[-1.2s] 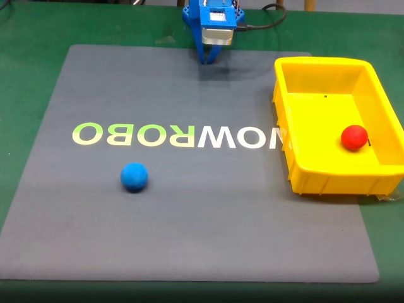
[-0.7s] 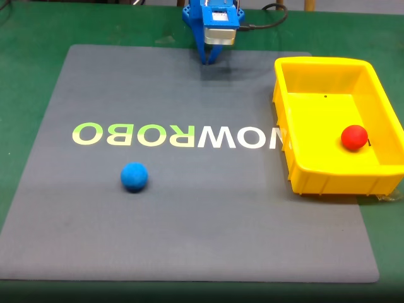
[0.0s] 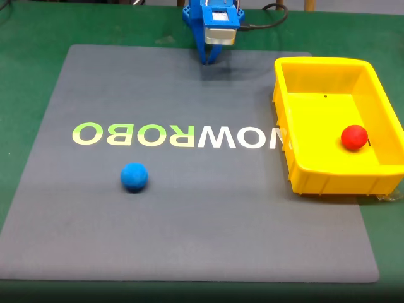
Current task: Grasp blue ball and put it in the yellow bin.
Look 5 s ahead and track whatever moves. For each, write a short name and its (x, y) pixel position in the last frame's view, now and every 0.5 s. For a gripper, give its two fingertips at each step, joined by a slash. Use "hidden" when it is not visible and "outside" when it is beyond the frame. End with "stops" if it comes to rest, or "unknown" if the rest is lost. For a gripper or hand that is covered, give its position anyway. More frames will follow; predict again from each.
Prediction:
blue ball: (134, 176) (134, 176) (134, 176) (134, 176) (134, 176) (134, 176) (133, 176) (129, 175) (237, 96) (331, 32) (354, 38)
blue robot gripper: (204, 64)/(210, 63) (176, 36)/(225, 40) (134, 53)/(188, 62) (101, 118)/(156, 129) (106, 157)/(161, 166) (109, 175)/(162, 183) (112, 184)/(155, 191) (117, 186)/(139, 189) (227, 111)/(250, 111) (321, 51)/(345, 48) (344, 50)/(364, 45)

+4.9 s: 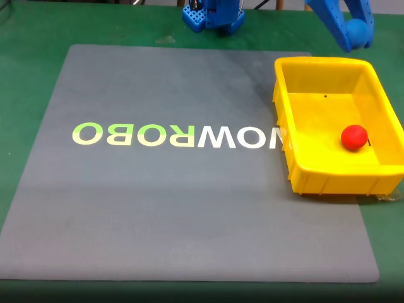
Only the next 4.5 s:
blue ball: (355, 33) (353, 58) (351, 82) (349, 101) stops
blue robot gripper: (348, 52)/(367, 47) (326, 42)/(349, 37) (303, 31)/(331, 27) (275, 29)/(304, 24) (226, 55)/(238, 53) (206, 65)/(212, 64) stops

